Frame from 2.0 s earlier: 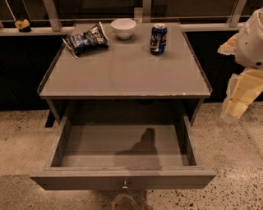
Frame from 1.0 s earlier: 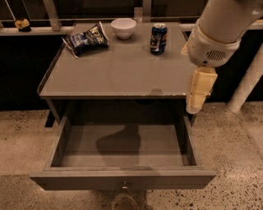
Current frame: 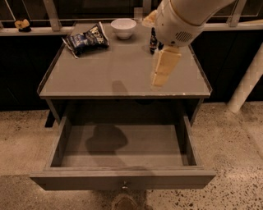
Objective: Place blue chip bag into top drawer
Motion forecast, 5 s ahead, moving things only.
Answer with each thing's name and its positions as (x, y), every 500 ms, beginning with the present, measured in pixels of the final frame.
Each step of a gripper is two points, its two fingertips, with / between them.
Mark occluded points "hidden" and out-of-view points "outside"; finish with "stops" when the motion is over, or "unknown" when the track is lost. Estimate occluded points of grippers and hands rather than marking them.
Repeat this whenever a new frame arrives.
robot gripper with yellow fingers: (155, 89)/(143, 23) (152, 89)/(140, 22) (147, 89)/(133, 25) (142, 90)/(124, 29) (136, 91)/(115, 34) (120, 96)/(100, 41) (105, 100)/(85, 48) (91, 85)/(79, 35) (77, 76)/(72, 25) (79, 76)/(74, 26) (88, 74)/(81, 26)

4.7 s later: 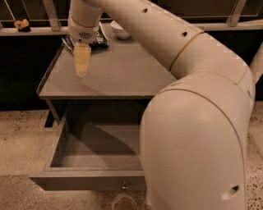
robot gripper with yellow fingers: (81, 75)/(76, 26) (92, 74)/(83, 26) (97, 72)/(88, 27) (100, 71)/(93, 28) (104, 69)/(97, 28) (105, 71)/(98, 31) (104, 71)/(97, 31) (100, 71)/(91, 31) (100, 66)/(91, 25) (101, 61)/(92, 19) (101, 62)/(92, 19)

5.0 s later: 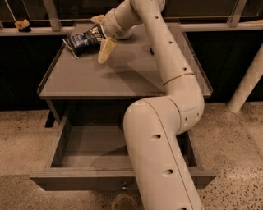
robot gripper with yellow fingers: (101, 62)/(92, 19) (97, 59)/(88, 15) (92, 55)/(82, 9) (93, 56)/(83, 10) (93, 57)/(83, 11) (91, 55)/(81, 9) (91, 55)/(81, 8) (93, 52)/(84, 6) (93, 52)/(85, 7) (91, 54)/(85, 10) (90, 57)/(84, 14)

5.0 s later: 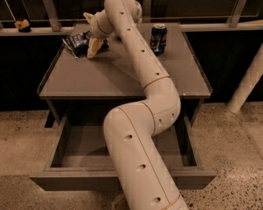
blue chip bag: (87, 40) (87, 40) (87, 40) (86, 40) (84, 38) (84, 38) (83, 37) (83, 31) (90, 17) hidden hidden
robot gripper with yellow fingers: (90, 57)/(84, 14) (89, 56)/(83, 16) (88, 55)/(83, 17) (86, 51)/(82, 22) (84, 41)/(82, 32) (84, 39)/(83, 33) (82, 36)/(81, 31) (83, 27)/(81, 22) (90, 10)/(89, 4) outside outside

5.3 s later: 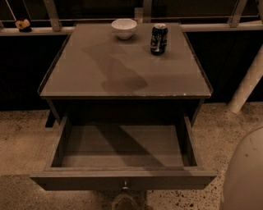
blue chip bag: hidden hidden hidden hidden hidden (196, 9) (189, 31) (166, 54) (155, 57) (156, 59) (153, 75)
robot gripper with yellow fingers: outside outside outside outside outside outside (185, 16)/(182, 4) (162, 41)/(161, 32) (150, 45)/(150, 36) (150, 46)/(150, 37) (150, 64)/(149, 56)

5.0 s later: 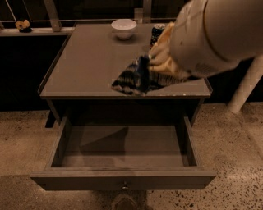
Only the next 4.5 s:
blue chip bag: (153, 75) (147, 91) (141, 121) (137, 151) (141, 165) (141, 160) (141, 145) (143, 133) stops
robot gripper with yellow fingers: (150, 64)/(149, 56) (148, 82)/(149, 75) (142, 115)/(143, 108) (137, 147)/(138, 142) (140, 164)/(142, 157) (140, 158)/(141, 152) (138, 141)/(140, 135) (139, 129)/(142, 124) (138, 130)/(142, 123) (137, 130)/(142, 123)

